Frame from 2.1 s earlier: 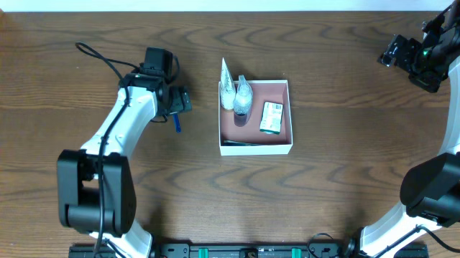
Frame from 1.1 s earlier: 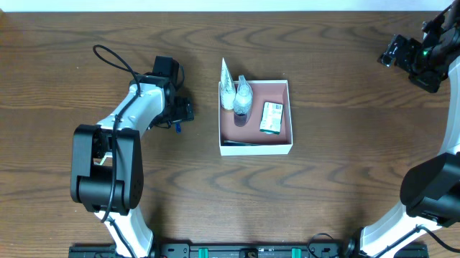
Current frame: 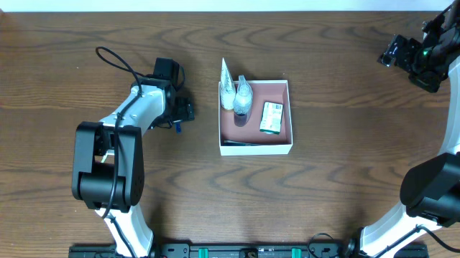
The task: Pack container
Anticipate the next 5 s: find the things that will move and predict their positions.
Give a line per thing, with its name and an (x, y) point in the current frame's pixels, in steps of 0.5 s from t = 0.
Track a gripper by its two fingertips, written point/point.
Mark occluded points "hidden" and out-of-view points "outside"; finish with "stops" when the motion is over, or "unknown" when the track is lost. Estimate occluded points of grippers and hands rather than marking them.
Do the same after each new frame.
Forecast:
blue razor: (175, 115) (175, 115) (173, 115) (169, 100) (164, 81) (208, 86) (253, 98) hidden hidden (249, 125) (249, 125)
robot's left gripper: (157, 121)/(185, 116) (168, 119)/(178, 117) (170, 120)/(175, 119) (171, 121)/(174, 120) (162, 90)/(165, 90) (213, 84)/(216, 86) (255, 104)/(258, 106) (252, 109)/(255, 115) (241, 101)/(252, 133) (229, 91)/(254, 124) (114, 111)/(159, 108)

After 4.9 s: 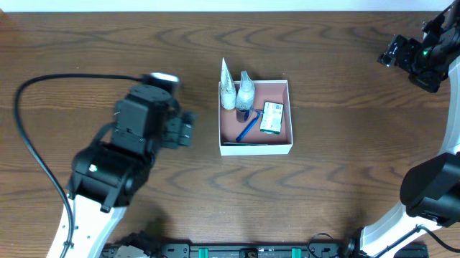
green and white toothbrush: hidden hidden (109, 149) (109, 149) (109, 149) (109, 149) (109, 149) (110, 148) (119, 144) (133, 139) (158, 129)
robot's left gripper: (136, 106)/(180, 113) (91, 126)/(129, 115) (93, 136)/(128, 129) (88, 137)/(122, 132) (107, 140)/(137, 136) (106, 141)/(136, 138) (104, 141)/(135, 141) (108, 137)/(121, 137) (114, 134)/(115, 133) (125, 128)/(126, 128) (143, 108)/(143, 108)

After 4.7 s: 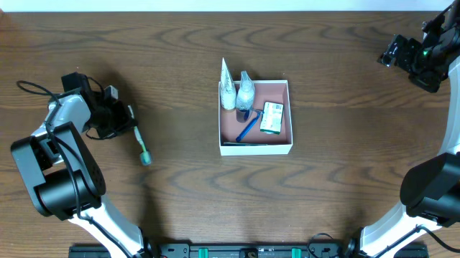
green and white toothbrush: (139, 137) (170, 123) (202, 110) hidden hidden hidden (249, 133) stops
robot's left gripper: (135, 123)/(135, 123) (150, 92)/(151, 92) (205, 80)/(206, 81) (252, 104)/(253, 104) (271, 109)/(273, 114) (262, 89)/(275, 124) (180, 82)/(221, 104) (125, 119)/(176, 125) (107, 168)/(155, 164) (98, 169)/(131, 148) (104, 142)/(142, 133)

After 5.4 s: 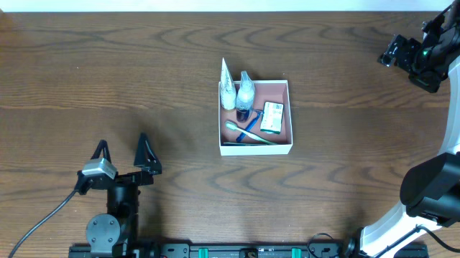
robot's left gripper: (105, 140)/(142, 134) (119, 146)/(153, 139) (122, 148)/(156, 142) stops
robot's right gripper: (380, 60)/(411, 79) (380, 59)/(411, 79) (380, 60)/(411, 79) (380, 60)/(411, 79) (380, 59)/(411, 78) (393, 45)/(438, 59) (422, 142)/outside (408, 143)/outside (345, 140)/(396, 123) (332, 146)/(378, 130) (331, 141)/(370, 133)

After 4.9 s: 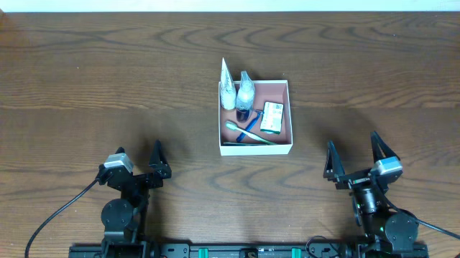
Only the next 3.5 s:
robot's right gripper: (330, 141)/(370, 132) (327, 146)/(364, 141) stops

